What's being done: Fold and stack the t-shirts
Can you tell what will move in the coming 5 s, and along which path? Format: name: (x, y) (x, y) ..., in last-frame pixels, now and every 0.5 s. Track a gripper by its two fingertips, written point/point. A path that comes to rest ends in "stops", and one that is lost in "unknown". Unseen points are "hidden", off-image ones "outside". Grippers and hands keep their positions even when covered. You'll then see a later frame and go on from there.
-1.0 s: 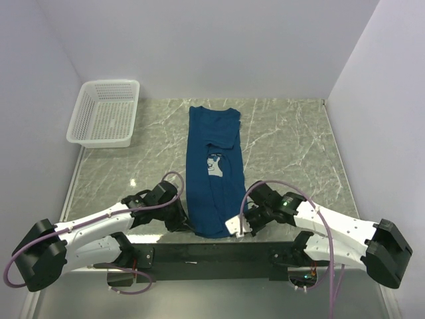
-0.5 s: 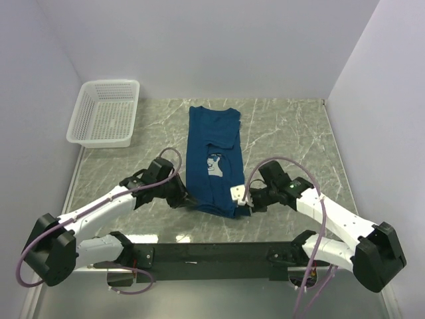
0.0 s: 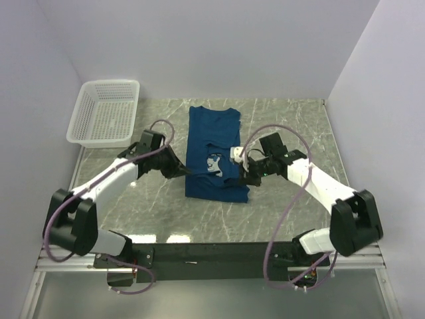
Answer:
blue t-shirt: (216, 156) (215, 151) (214, 148) (214, 147) (214, 146) (214, 146) (214, 146) (214, 146) (215, 147) (214, 166) (214, 161)
robot's left gripper: (190, 172)/(190, 172) (192, 155)/(192, 155) (191, 146)/(191, 146) (191, 138)/(191, 138) (190, 139)/(190, 139) (175, 123)/(183, 115) (180, 197)/(190, 189) (187, 184)/(194, 177) (189, 178)/(189, 178) (190, 215)/(190, 215) (186, 156)/(186, 156)
robot's right gripper: (236, 183)/(236, 183) (234, 164)/(234, 164) (233, 154)/(233, 154) (234, 149)/(234, 149) (232, 142)/(233, 141) (239, 141)/(245, 132) (238, 192)/(237, 177) (238, 183)/(238, 170) (236, 177)/(236, 177) (243, 204)/(243, 204) (237, 152)/(237, 152)

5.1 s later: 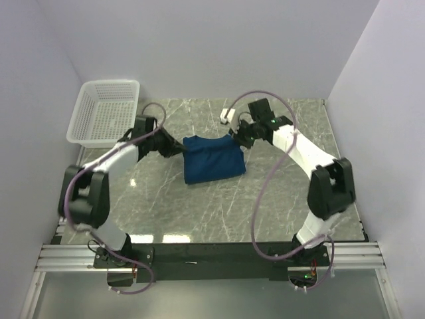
blue t-shirt: (214, 159) (214, 152) (213, 146) (212, 146) (211, 144) (211, 143) (217, 142) (226, 141) (283, 138) (296, 137) (296, 137)
robot's left gripper: (187, 149)/(187, 149) (191, 135)/(191, 135) (187, 134)/(187, 134) (184, 131)/(184, 131) (173, 131)/(180, 120) (181, 140)/(188, 133) (175, 159)/(184, 153) (165, 175)/(174, 169) (165, 186)/(174, 179) (157, 178)/(169, 170) (123, 162)/(145, 155)
robot's right gripper: (235, 144)/(235, 144) (236, 135)/(236, 135) (231, 125)/(231, 125) (229, 124)/(229, 124) (227, 120)/(239, 111) (224, 135)/(233, 129) (229, 141)/(242, 142) (244, 144)/(244, 144) (311, 144)/(323, 144) (305, 142)/(323, 135) (326, 142)/(351, 149)

